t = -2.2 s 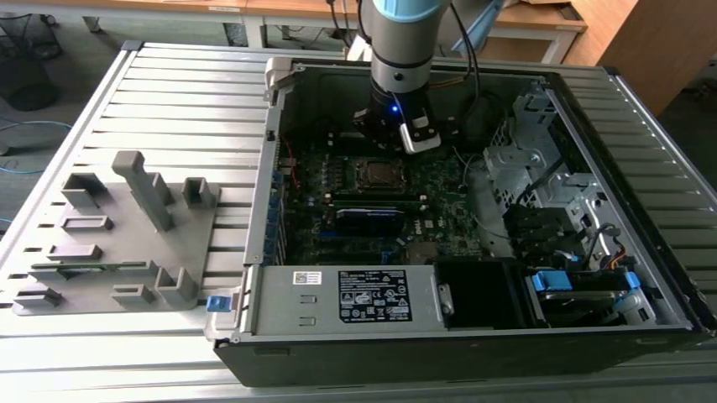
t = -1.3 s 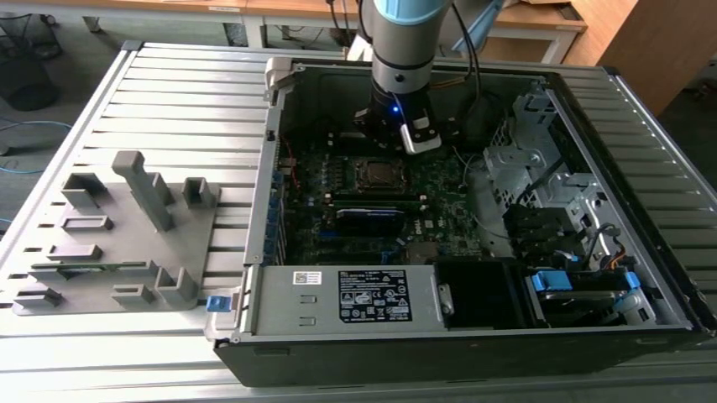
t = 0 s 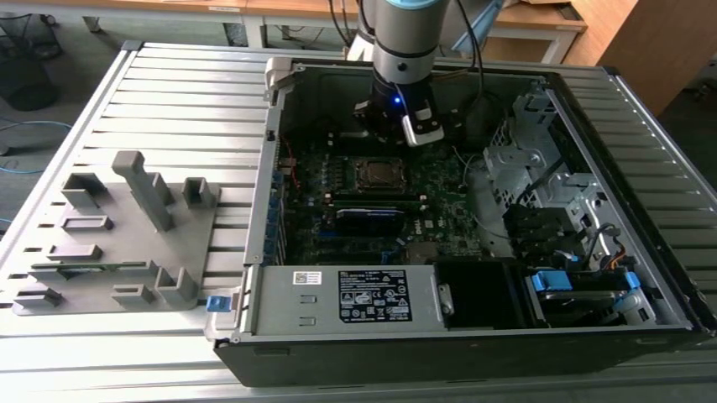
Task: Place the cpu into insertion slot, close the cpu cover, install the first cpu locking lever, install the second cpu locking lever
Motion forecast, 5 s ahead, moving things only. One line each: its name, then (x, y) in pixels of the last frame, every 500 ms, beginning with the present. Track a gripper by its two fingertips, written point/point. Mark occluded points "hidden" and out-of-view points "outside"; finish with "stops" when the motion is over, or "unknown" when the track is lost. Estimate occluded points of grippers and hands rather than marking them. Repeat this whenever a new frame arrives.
gripper: (389, 160)/(388, 160) (385, 165)/(385, 165) (386, 169)/(385, 169) (386, 174)/(386, 174) (386, 180)/(386, 180) stops

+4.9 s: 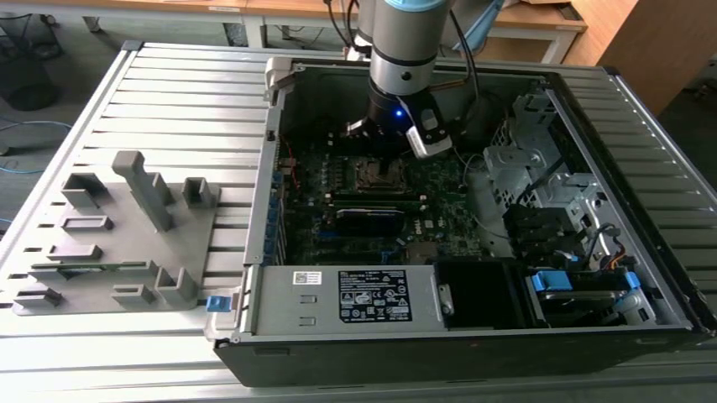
gripper: (383, 181)/(382, 181) (383, 180)/(383, 180) (383, 179)/(383, 179) (383, 179)/(383, 179) (384, 175)/(383, 175) (384, 174)/(384, 174) (384, 174)/(384, 174) (384, 174)/(384, 174) (384, 171)/(384, 171) (385, 166)/(385, 166) (386, 165)/(385, 165)

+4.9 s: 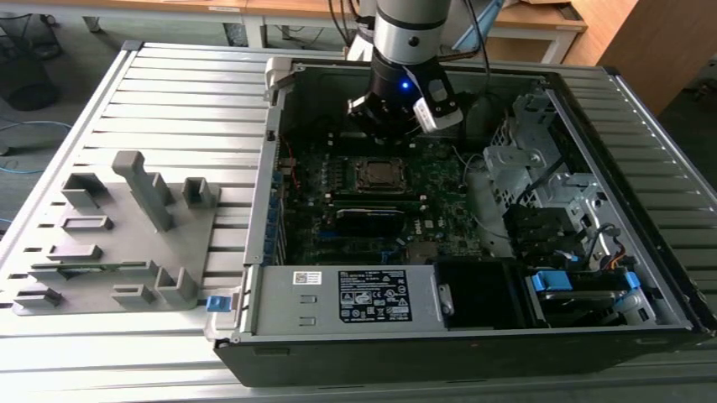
metal cpu locking lever: (390, 177) (390, 177) (390, 177) (390, 177) (388, 179) (385, 181) (382, 184) (381, 185) stops
gripper: (386, 165)/(385, 165) (386, 169)/(386, 169) (386, 175)/(386, 175) (387, 181)/(386, 181) (384, 183)/(384, 183) (380, 186)/(380, 186) (376, 189)/(376, 189) (373, 192)/(373, 192) (370, 194)/(370, 194) stops

